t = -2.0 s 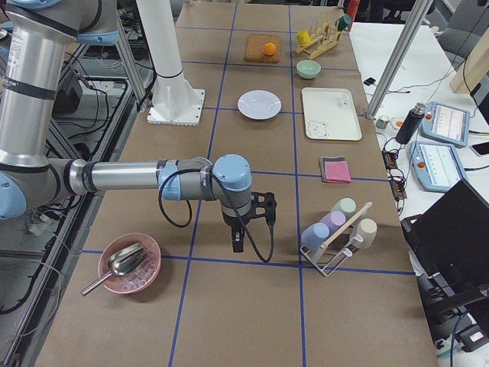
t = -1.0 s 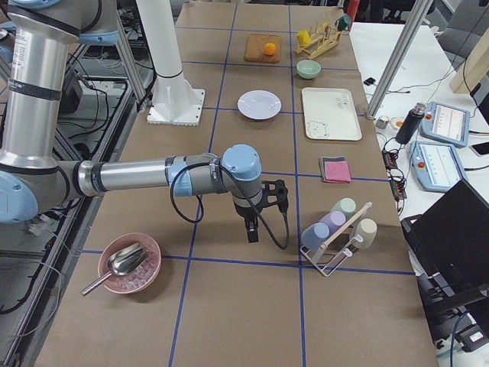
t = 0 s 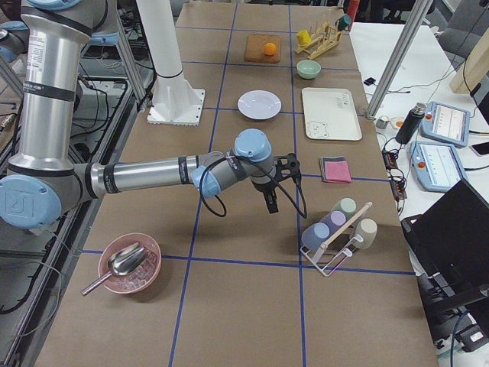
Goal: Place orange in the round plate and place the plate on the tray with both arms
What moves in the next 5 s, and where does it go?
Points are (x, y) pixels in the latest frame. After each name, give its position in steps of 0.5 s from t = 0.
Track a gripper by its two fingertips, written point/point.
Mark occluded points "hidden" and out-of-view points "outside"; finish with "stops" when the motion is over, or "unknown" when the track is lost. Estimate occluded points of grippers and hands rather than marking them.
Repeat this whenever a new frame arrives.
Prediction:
orange: (270, 49) (270, 49) (270, 49) (270, 49) (272, 49) (274, 53) (277, 66) (268, 79) (264, 90) (261, 101) (262, 104)
robot's left gripper: (279, 7)/(272, 11) (276, 27)/(272, 32) (275, 44)/(272, 50) (274, 49)/(271, 55) (274, 51)/(271, 57) (279, 54)/(277, 59) (280, 67)/(280, 72) (270, 81)/(271, 88) (266, 94)/(268, 102) (265, 99)/(267, 107) (266, 92)/(267, 102)
robot's right gripper: (268, 183)/(273, 207) (264, 166)/(265, 187) (263, 163)/(263, 183) (263, 162)/(263, 183) (263, 162)/(263, 182) (267, 153)/(266, 174) (271, 129)/(268, 149) (272, 112)/(266, 131) (263, 104)/(256, 122) (254, 101)/(247, 120) (249, 100)/(242, 118)

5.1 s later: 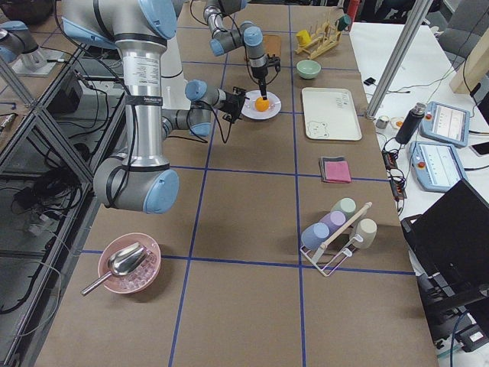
orange: (262, 104) (262, 104) (262, 104) (262, 104) (262, 104) (262, 104) (262, 104) (267, 104) (273, 103) (288, 99) (309, 95)
white round plate: (259, 105) (259, 105) (259, 105) (259, 105) (259, 105) (259, 105) (259, 105) (261, 103) (266, 100) (281, 96) (304, 92)
robot's left gripper: (267, 89)/(267, 99) (274, 43)/(272, 53) (283, 7)/(278, 15) outside outside stops
robot's right gripper: (248, 100)/(241, 118) (241, 98)/(233, 115) (239, 98)/(231, 114) (240, 100)/(231, 115) (244, 103)/(235, 117) (251, 108)/(242, 121) (254, 108)/(247, 119) (255, 110)/(250, 117) (258, 110)/(257, 112) (272, 104)/(271, 105) (300, 101)/(299, 102)

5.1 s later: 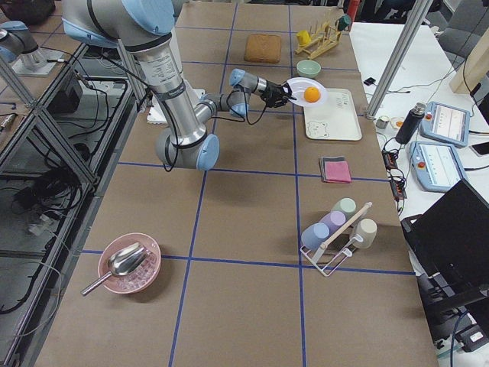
orange: (312, 94) (327, 104) (333, 108) stops
white round plate: (306, 92) (321, 102) (327, 107) stops
robot's right gripper: (303, 101)/(302, 103) (317, 109)/(315, 110) (319, 105)/(312, 115) (310, 104)/(301, 119) (303, 119)/(301, 135) (295, 163)/(300, 181) (271, 202)/(276, 226) (257, 215)/(260, 240) stops

